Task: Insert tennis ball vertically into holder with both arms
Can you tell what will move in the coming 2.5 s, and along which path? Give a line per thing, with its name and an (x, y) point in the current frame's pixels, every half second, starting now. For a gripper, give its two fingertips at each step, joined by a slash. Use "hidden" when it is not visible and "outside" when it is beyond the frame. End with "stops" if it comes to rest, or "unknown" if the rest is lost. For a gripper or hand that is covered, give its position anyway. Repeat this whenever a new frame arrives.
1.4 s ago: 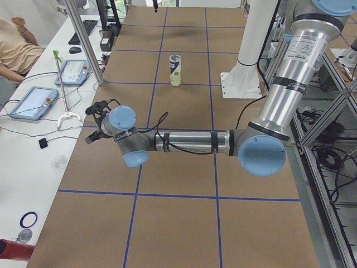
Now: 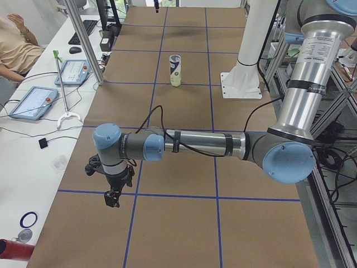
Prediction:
robot's left gripper: (118, 206)/(130, 187) (148, 197)/(151, 177) (161, 200)/(162, 180) (156, 199)/(159, 179) (153, 198)/(157, 178) (153, 200)/(157, 180)

